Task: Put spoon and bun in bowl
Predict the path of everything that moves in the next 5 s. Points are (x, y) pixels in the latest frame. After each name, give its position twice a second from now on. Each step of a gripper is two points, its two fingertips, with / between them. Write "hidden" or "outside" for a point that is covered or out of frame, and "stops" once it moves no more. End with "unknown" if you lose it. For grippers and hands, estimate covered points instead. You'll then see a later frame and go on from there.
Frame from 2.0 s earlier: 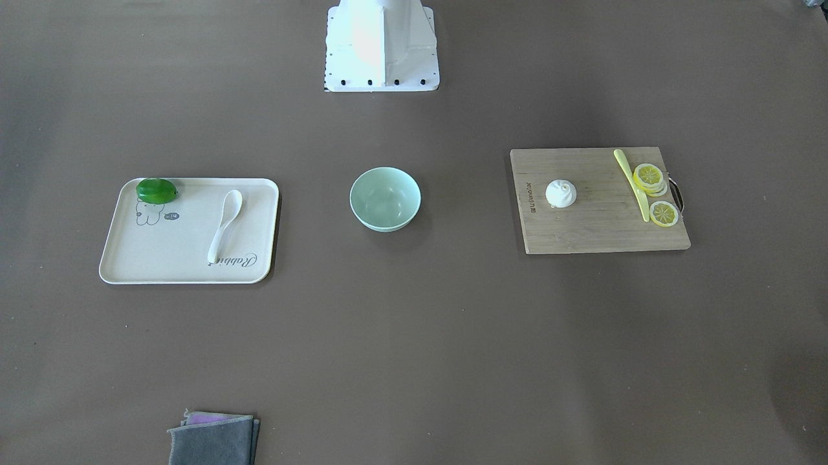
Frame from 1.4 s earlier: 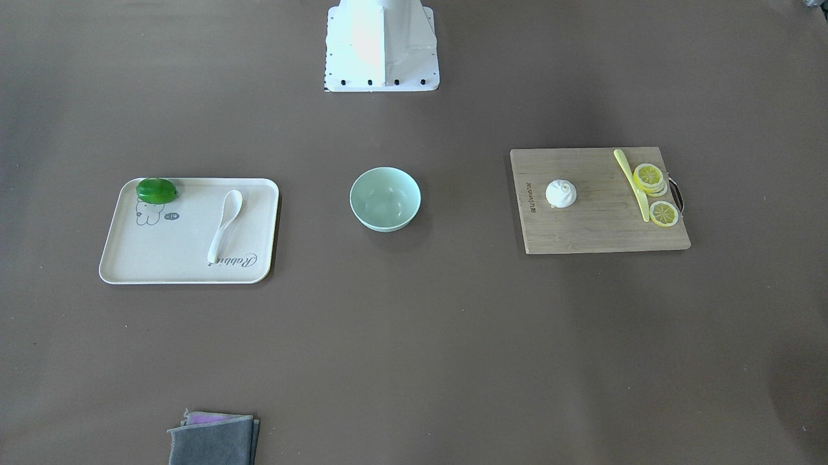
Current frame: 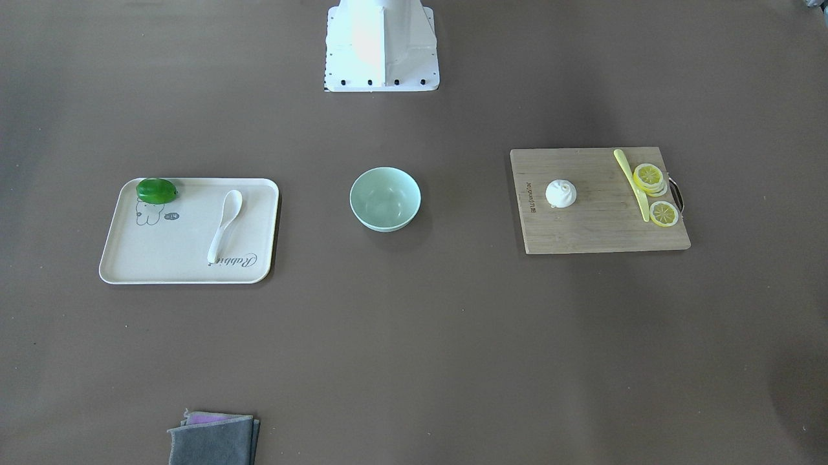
white ceramic spoon: (225, 223) (225, 223) (225, 223) (225, 223) (225, 223) (226, 222) (226, 220) (252, 217) (312, 211) (365, 206) (371, 208)
robot's left gripper: outside outside outside/(826, 153) outside outside outside outside outside/(793, 168) (725, 189)/(683, 186) (669, 189)/(627, 189) (629, 176)/(589, 174)
robot's right gripper: outside outside (40, 243)/outside (159, 256)/(114, 259) (209, 245)/(170, 246) (227, 237)/(192, 237) (228, 234)/(209, 234) (248, 229)/(241, 230) (322, 222)/(314, 221) (370, 220)/(362, 219) (381, 221)/(345, 218)

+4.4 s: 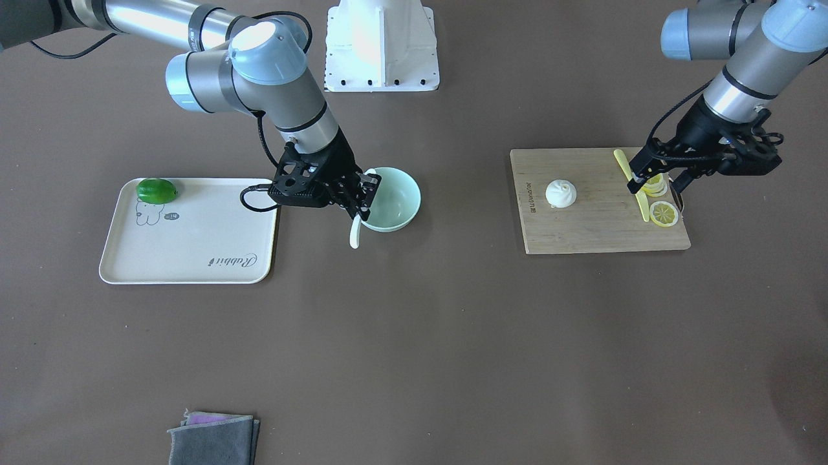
white ceramic spoon: (364, 205) (370, 208) (377, 211) stops
white steamed bun: (560, 194) (560, 194) (560, 194) (555, 193) (515, 184) (475, 176) (411, 187) (391, 193) stops
robot's left gripper: (673, 190)/(632, 190) (634, 177)/(594, 176) (602, 177)/(562, 174) (578, 190)/(542, 188) (563, 198)/(550, 197) (495, 177)/(489, 176) (395, 178)/(390, 177) (433, 185)/(400, 178) (566, 211)/(520, 202) (778, 215)/(722, 199) outside/(785, 174)
robot's right gripper: (366, 218)/(358, 218) (384, 221)/(352, 219) (339, 214)/(293, 213) (305, 220)/(259, 218) (274, 227)/(228, 226) (254, 229)/(208, 228) (216, 224)/(170, 224) (195, 221)/(148, 221) (72, 227)/(20, 232) outside outside

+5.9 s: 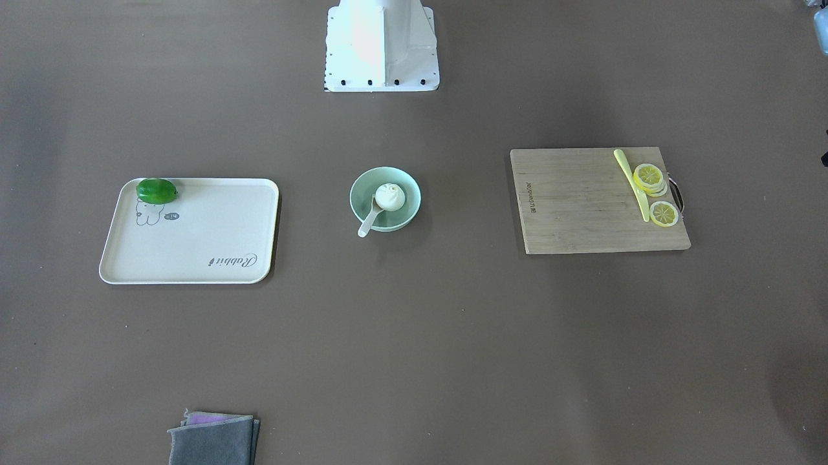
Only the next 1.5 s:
robot's left gripper: outside/(825, 165) outside outside outside

